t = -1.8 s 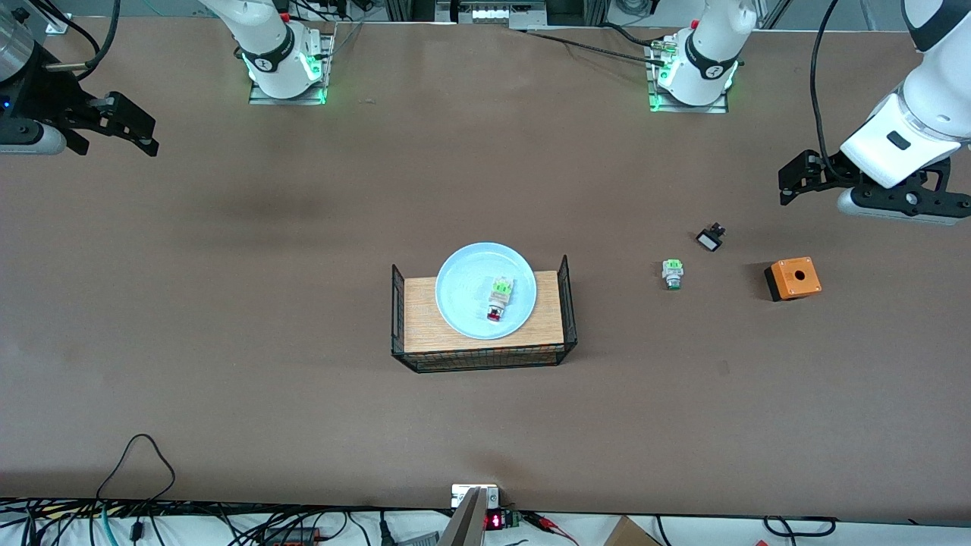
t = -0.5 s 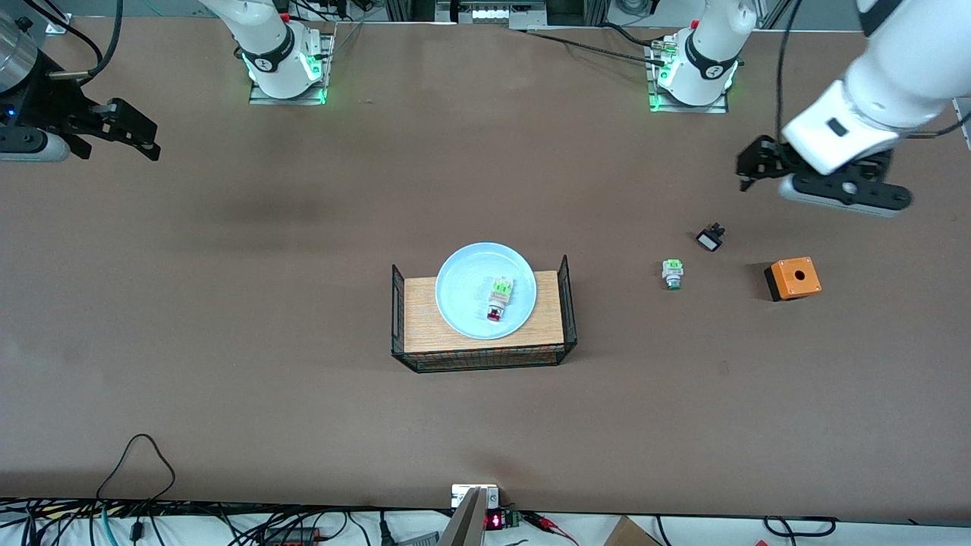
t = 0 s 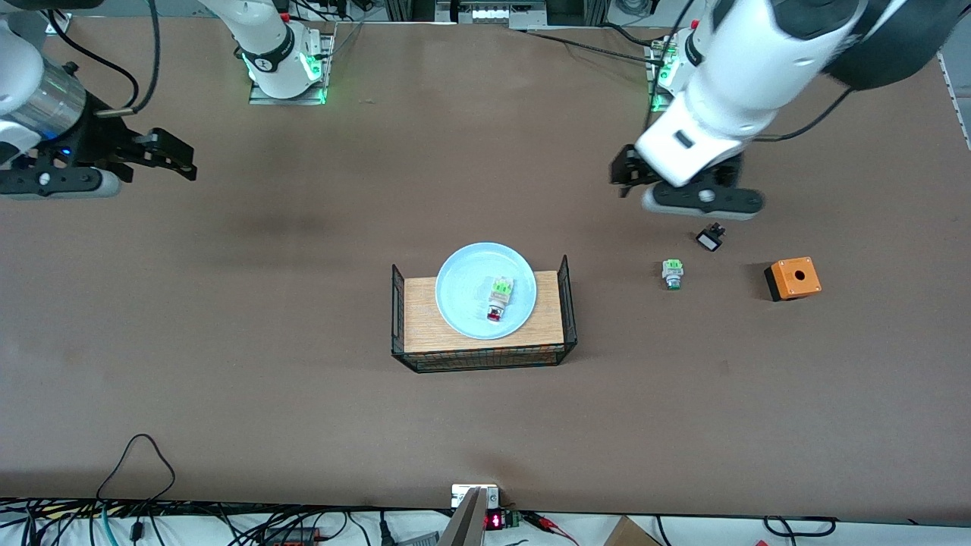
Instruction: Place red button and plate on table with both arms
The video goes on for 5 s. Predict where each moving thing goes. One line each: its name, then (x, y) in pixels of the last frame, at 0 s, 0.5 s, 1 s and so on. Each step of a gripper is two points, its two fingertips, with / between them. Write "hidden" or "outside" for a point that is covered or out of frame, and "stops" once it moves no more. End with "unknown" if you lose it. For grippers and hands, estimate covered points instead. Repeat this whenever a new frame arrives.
red push button with white and green body: (499, 299) (499, 299) (499, 299) (499, 299) (500, 298) (510, 291) hidden hidden hidden (744, 312) (734, 306)
robot's left gripper: (625, 191)/(685, 196) (555, 229)/(610, 238) (492, 277)/(541, 285) (473, 288)/(520, 294) (477, 291)/(511, 297) (486, 296)/(507, 299) (553, 269)/(577, 268) (672, 293)/(697, 294) (735, 312)/(756, 315) (736, 309)/(755, 312) (724, 305)/(746, 310)
robot's right gripper: (133, 176)/(192, 175) (147, 182)/(206, 177) (151, 184)/(210, 178) (160, 186)/(219, 179) (160, 187)/(219, 179) (163, 186)/(222, 179) (204, 178)/(262, 157) (304, 163)/(352, 125) (444, 183)/(471, 145) (476, 243)/(494, 209) (479, 277)/(495, 246)

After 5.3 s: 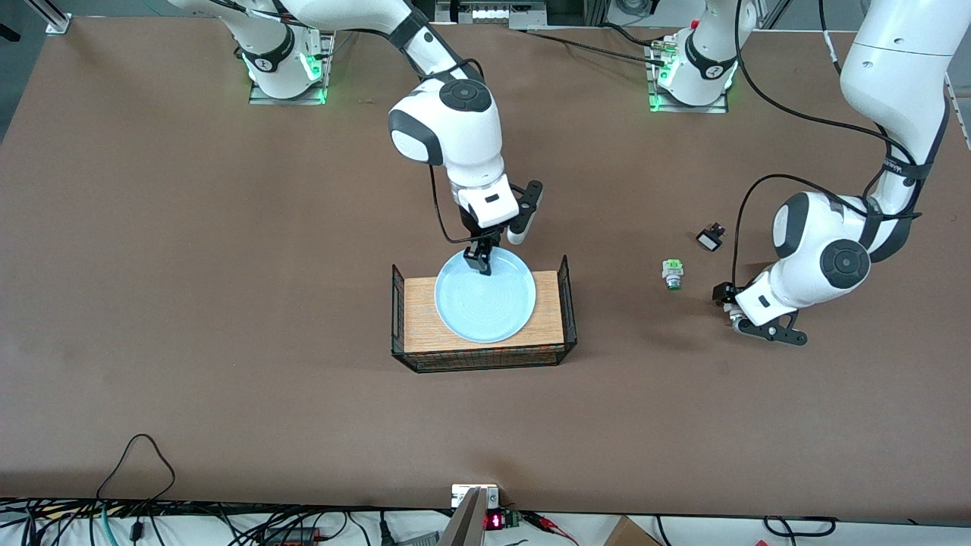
light blue plate: (485, 294) (476, 296) (471, 261) (390, 224) (294, 244) (258, 259) (265, 266) stops
robot's left gripper: (719, 302)/(754, 310) (729, 298)/(773, 309) (755, 278)/(808, 292) (782, 236)/(840, 248) (798, 210)/(858, 218) stops
robot's right gripper: (485, 274)/(494, 256) (493, 260)/(494, 258) (492, 222)/(492, 220) (423, 188)/(424, 187) (334, 227)/(336, 226) (299, 249)/(301, 249) (302, 263)/(303, 263) (302, 262)/(313, 262) (271, 266)/(313, 269) (226, 253)/(273, 253) (164, 223)/(216, 218)

